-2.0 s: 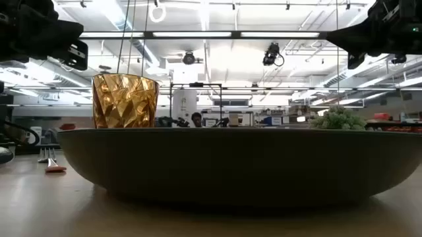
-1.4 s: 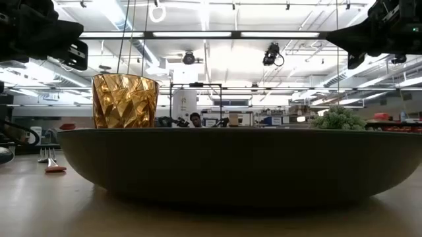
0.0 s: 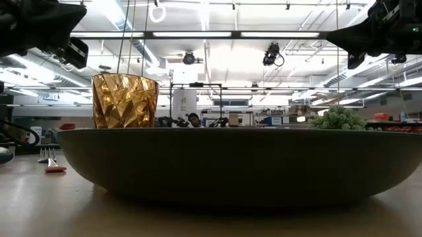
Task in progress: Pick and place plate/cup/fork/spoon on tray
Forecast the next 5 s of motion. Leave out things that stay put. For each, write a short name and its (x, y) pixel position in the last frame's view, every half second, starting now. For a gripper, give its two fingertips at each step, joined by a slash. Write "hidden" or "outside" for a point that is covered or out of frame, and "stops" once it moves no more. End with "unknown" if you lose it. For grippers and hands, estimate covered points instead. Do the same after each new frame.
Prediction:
gold faceted cup: (125, 120) (125, 120) (125, 120) (125, 120) (125, 120) (125, 120) (125, 121) (145, 118) (182, 114) (219, 110) (246, 120)
robot's left gripper: (87, 13)/(85, 12) (99, 20)/(97, 17) (118, 62)/(114, 53) (126, 71)/(124, 66) (143, 72)/(144, 60) (134, 99)/(135, 87) (123, 111)/(123, 105) (120, 111)/(120, 110) (160, 74)/(160, 73) (214, 99)/(214, 98) (242, 112)/(242, 112)
robot's right gripper: (328, 35)/(327, 36) (338, 0)/(338, 2) (334, 21)/(334, 22) (314, 22)/(314, 22) (301, 21)/(301, 21) (300, 30)/(300, 31) (299, 26)/(299, 26) (298, 27)/(298, 28) (293, 29)/(293, 29) (294, 52)/(294, 53) (299, 67)/(300, 68)

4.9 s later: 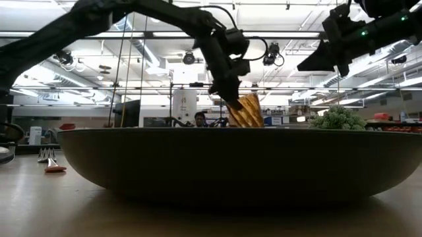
gold faceted cup: (247, 118) (243, 126) (242, 128) (245, 130) (246, 131) (246, 131) (252, 131) (262, 131) (269, 131) (272, 131) (281, 131)
robot's left gripper: (239, 110)/(240, 110) (233, 120)/(233, 120) (233, 121)/(235, 120) (236, 118)/(240, 117) (226, 108)/(227, 105) (225, 123)/(227, 122) (237, 133)/(239, 134) (247, 129)/(250, 130) (255, 138)/(258, 139) (257, 136)/(261, 137) (265, 131)/(270, 132)
robot's right gripper: (298, 65)/(299, 66) (299, 68)/(300, 68) (299, 66)/(299, 66) (299, 66)/(299, 66) (298, 64)/(299, 64) (297, 58)/(297, 59) (297, 56)/(297, 57) (297, 55)/(297, 56) stops

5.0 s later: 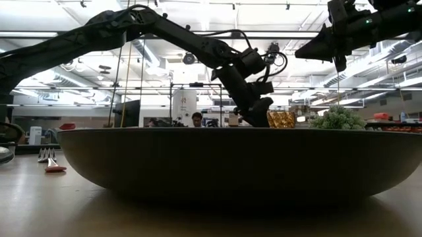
robot's left gripper: (265, 131)/(270, 132) (259, 117)/(262, 118) (238, 114)/(238, 114) (209, 103)/(208, 102) (205, 89)/(203, 89) (183, 103)/(181, 104) (135, 105)/(137, 104) (133, 122)/(150, 111) (129, 141)/(144, 134) (127, 152)/(139, 146) (130, 153)/(132, 151)
robot's right gripper: (296, 52)/(297, 53) (297, 51)/(297, 51) (301, 52)/(301, 53) (304, 46)/(304, 47) (316, 38)/(316, 39) (320, 34)/(320, 35) (320, 28)/(320, 29) stops

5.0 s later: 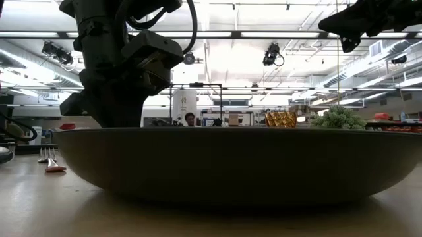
dark green plate: (238, 167) (251, 113) (245, 116) (246, 128) (248, 139) (248, 143) (248, 144) (257, 144) (268, 144) (270, 144) (273, 144)
robot's left gripper: (130, 153)/(132, 151) (152, 133)/(153, 133) (189, 113)/(190, 112) (193, 127)/(194, 126) (198, 140)/(199, 140) (195, 139)/(203, 136) (173, 136)/(179, 135) (189, 145)/(195, 145) (204, 144)/(210, 143) (167, 122)/(175, 119) (114, 116)/(124, 116)
robot's right gripper: (321, 26)/(320, 27) (321, 26)/(320, 27) (321, 26)/(320, 27) (320, 19)/(319, 20) stops

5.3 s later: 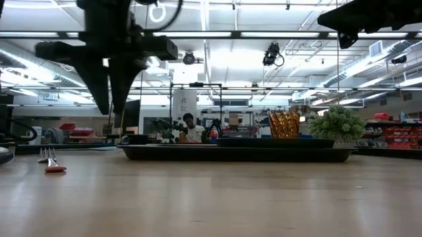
fork with red handle: (52, 163) (52, 163) (52, 163) (54, 163) (61, 163) (44, 162) (48, 160) (71, 122) (118, 126) (166, 131) (188, 137)
robot's left gripper: (106, 114)/(118, 114) (59, 135)/(75, 135) (36, 159)/(75, 160) (43, 166)/(69, 166) (49, 167)/(64, 168) (46, 164)/(49, 164) (50, 161)/(54, 161) (76, 126)/(80, 126) (140, 119)/(143, 118) (175, 131)/(177, 130) (198, 139)/(200, 139)
robot's right gripper: (320, 22)/(319, 23) (324, 22)/(323, 23) (332, 14)/(331, 16) stops

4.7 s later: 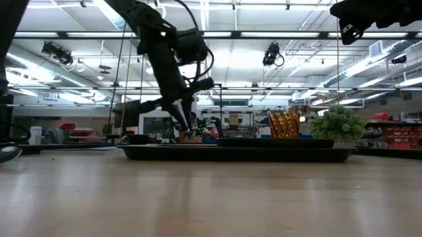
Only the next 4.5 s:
fork with red handle: (185, 133) (190, 140) (196, 146) stops
robot's left gripper: (189, 132)/(191, 131) (201, 147)/(203, 146) (201, 152)/(203, 151) (200, 144)/(209, 141) (154, 114)/(163, 113) (48, 103)/(51, 103) outside outside outside outside
robot's right gripper: (333, 12)/(332, 13) (334, 13)/(332, 15) (334, 13)/(332, 15) (334, 13)/(332, 14) (335, 12)/(334, 13) (337, 9)/(336, 10) (339, 4)/(337, 6) stops

